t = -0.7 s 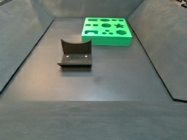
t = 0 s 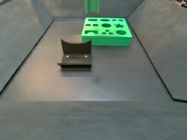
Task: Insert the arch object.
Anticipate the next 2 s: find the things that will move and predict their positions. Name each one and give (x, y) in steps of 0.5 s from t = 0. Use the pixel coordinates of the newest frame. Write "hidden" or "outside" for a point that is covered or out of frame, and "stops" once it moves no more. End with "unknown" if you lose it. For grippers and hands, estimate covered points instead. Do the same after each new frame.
green arch-shaped peg: (92, 1) (92, 8) (91, 15) (90, 21) (91, 23)

